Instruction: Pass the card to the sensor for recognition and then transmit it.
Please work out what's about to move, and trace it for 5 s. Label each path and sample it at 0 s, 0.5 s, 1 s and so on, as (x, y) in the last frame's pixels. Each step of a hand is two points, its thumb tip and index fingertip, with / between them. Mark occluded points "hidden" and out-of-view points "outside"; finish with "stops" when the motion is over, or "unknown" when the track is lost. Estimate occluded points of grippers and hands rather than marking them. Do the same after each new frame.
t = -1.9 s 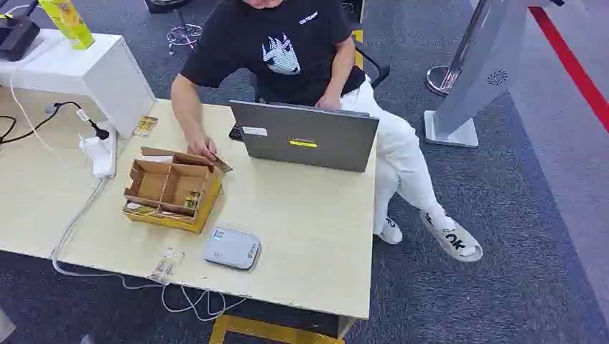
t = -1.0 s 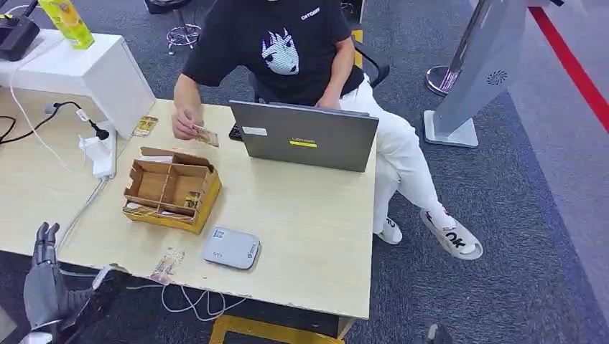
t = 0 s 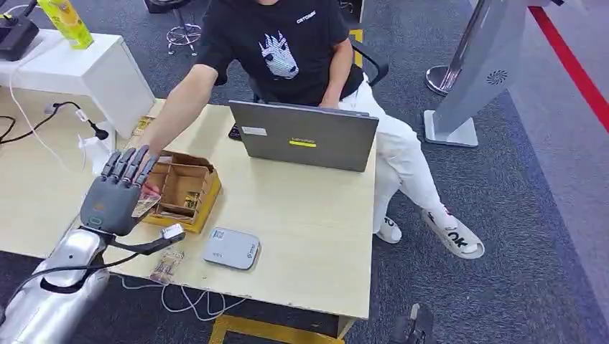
tan printed card: (144, 201) (142, 183) (145, 174) (224, 221) (257, 249) (252, 249) (242, 243) (219, 209) (197, 180) (197, 172) (219, 164)
gray card reader: (231, 248) (231, 248) (231, 248) (231, 248) (231, 248) (226, 246) (219, 245) stops
left robot hand: (152, 203)/(156, 157) (146, 188)/(151, 163) (145, 179)/(151, 168) (223, 227)/(229, 217) (257, 255)/(264, 244) (253, 254)/(260, 243) (244, 247)/(251, 237) (219, 214)/(226, 204) (196, 187)/(202, 175) (189, 187)/(197, 167) (197, 201)/(210, 163)
right robot hand: outside outside (385, 310)/(414, 337) (375, 314)/(412, 336) (372, 317)/(411, 336) stops
human hand on the left: (148, 189)/(138, 188) (146, 151)/(133, 153) (199, 121)/(198, 125) (170, 145)/(155, 150) (155, 155)/(134, 161) (153, 155)/(133, 160) (150, 154)/(132, 157) (181, 140)/(162, 146) (196, 143)/(179, 150) (194, 160)/(183, 165) (222, 150)/(214, 158)

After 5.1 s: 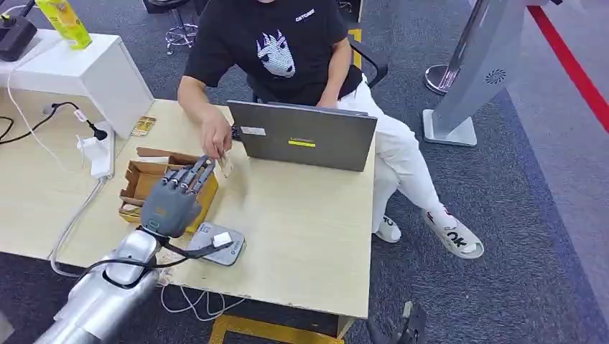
tan printed card: (224, 163) (252, 209) (264, 216) (260, 215) (262, 211) (258, 219) (253, 187) (234, 166) (213, 159) (192, 152) (192, 152)
gray card reader: (217, 243) (221, 244) (237, 245) (236, 242) (237, 238) (228, 244) stops
left robot hand: (199, 203)/(213, 163) (208, 243)/(218, 199) (178, 255)/(186, 210) (161, 250)/(168, 205) (158, 236)/(167, 190) (158, 228)/(170, 180) (175, 226)/(189, 180) (179, 227)/(194, 183) (175, 229)/(190, 186) (171, 231)/(187, 188) (172, 222)/(182, 205)
human hand on the left: (227, 148)/(220, 157) (244, 200)/(235, 212) (255, 208)/(241, 236) (253, 206)/(238, 232) (252, 204)/(245, 233) (251, 212)/(237, 240) (250, 182)/(242, 195) (231, 161)/(224, 168) (208, 152)/(200, 163) (186, 144)/(175, 157) (186, 144)/(174, 157)

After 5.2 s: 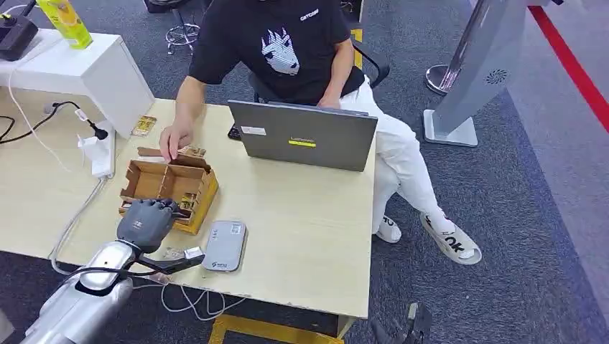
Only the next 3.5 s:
tan printed card: (167, 215) (170, 192) (169, 167) (168, 158) (174, 136) (181, 147) (187, 146) (190, 147)
left robot hand: (172, 219)/(180, 212) (168, 198)/(173, 187) (161, 175)/(165, 164) (161, 175)/(163, 158) (148, 194)/(135, 165) (56, 236)/(10, 256) outside outside
human hand on the left: (186, 144)/(174, 158) (178, 144)/(175, 160) (169, 147)/(173, 163) (168, 153)/(161, 157) (164, 132)/(171, 143) (183, 140)/(169, 148) (189, 141)/(174, 149) (189, 141)/(178, 150)

